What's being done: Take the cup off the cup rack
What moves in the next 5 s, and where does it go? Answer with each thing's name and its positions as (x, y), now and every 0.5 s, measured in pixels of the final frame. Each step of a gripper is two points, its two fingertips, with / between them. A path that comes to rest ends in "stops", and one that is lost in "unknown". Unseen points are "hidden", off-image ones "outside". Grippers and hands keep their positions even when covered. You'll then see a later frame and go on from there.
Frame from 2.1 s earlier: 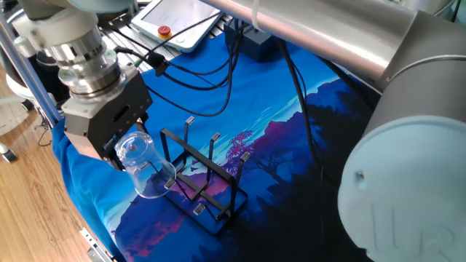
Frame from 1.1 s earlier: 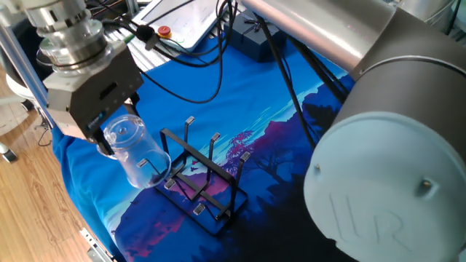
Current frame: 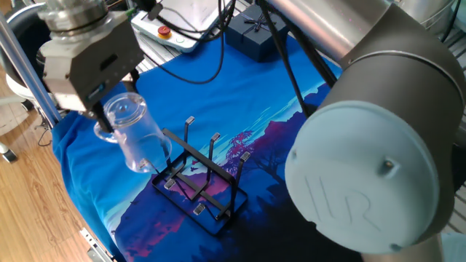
clear glass mug: (135, 132) (150, 121) (164, 111) (174, 108) (183, 105) (170, 107) (167, 108) (166, 107) (162, 108) (163, 108) (182, 96)
gripper: (119, 124)/(135, 109) (132, 110)/(147, 96) (154, 101)/(166, 87) (173, 97)/(182, 83) (171, 97)/(180, 82) (156, 100)/(166, 85) (154, 100)/(165, 84) (154, 99)/(166, 83) (150, 100)/(162, 85) (151, 100)/(162, 85) (177, 85)/(184, 70)

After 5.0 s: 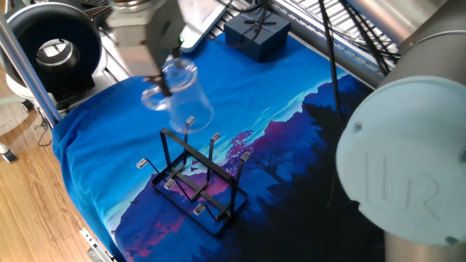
clear glass mug: (182, 96) (199, 86) (214, 79) (215, 86) (215, 86) (216, 84) (236, 67) (245, 63) (234, 72) (229, 79) (228, 78)
gripper: (175, 87)/(182, 71) (200, 70)/(203, 55) (210, 73)/(212, 59) (208, 78)/(214, 65) (207, 79)/(215, 66) (208, 77)/(215, 64) (229, 63)/(233, 50) (242, 59)/(244, 46) (228, 69)/(231, 57) (221, 71)/(230, 59) (218, 73)/(228, 62)

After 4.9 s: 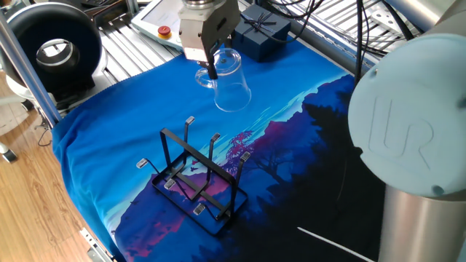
clear glass mug: (227, 80) (229, 70) (231, 60) (234, 51) (237, 44) (234, 47) (235, 52) (240, 49) (245, 48) (245, 52) (248, 53)
gripper: (219, 73)/(228, 61) (215, 76)/(226, 65) (217, 68)/(227, 57) (229, 42)/(236, 32) (236, 34)/(240, 24) (229, 44)/(234, 33) (228, 49)/(234, 38) (235, 45)/(240, 34) (240, 44)/(244, 33) (240, 48)/(245, 37) (243, 49)/(248, 38)

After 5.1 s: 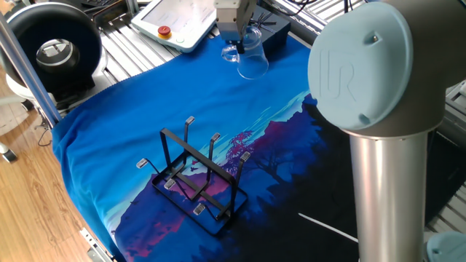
clear glass mug: (248, 52) (251, 54) (254, 55) (256, 54) (261, 53) (266, 55) (266, 62) (263, 67) stops
gripper: (243, 49)/(248, 38) (244, 51)/(250, 41) (249, 48)/(253, 43) (252, 47)/(254, 41) (254, 50)/(259, 39) (258, 54)/(267, 38) (259, 58)/(270, 37) (261, 57)/(272, 37) (248, 53)/(259, 39) (239, 62)/(251, 48) (243, 61)/(255, 47)

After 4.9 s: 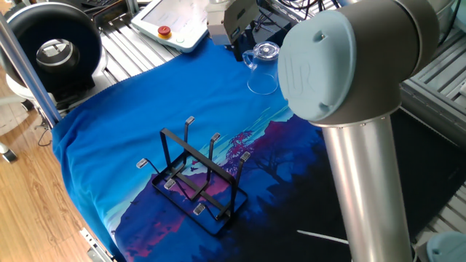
gripper: (242, 61)/(254, 47) (246, 63)/(258, 49) (244, 53)/(254, 41) (232, 41)/(240, 34) (232, 34)/(237, 30) (221, 34)/(232, 28) (227, 33)/(232, 29) (232, 34)/(237, 31) (226, 38)/(231, 35) (222, 37)/(227, 34) (229, 42)/(234, 39)

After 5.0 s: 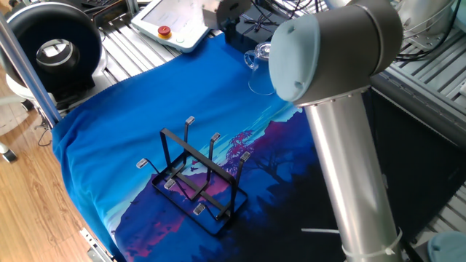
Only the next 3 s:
gripper: (230, 42)/(234, 39) (235, 52)/(245, 46) (242, 58)/(251, 51) (246, 58)/(251, 54) (244, 58)/(249, 54) (248, 56)/(249, 55) (249, 55)/(250, 54)

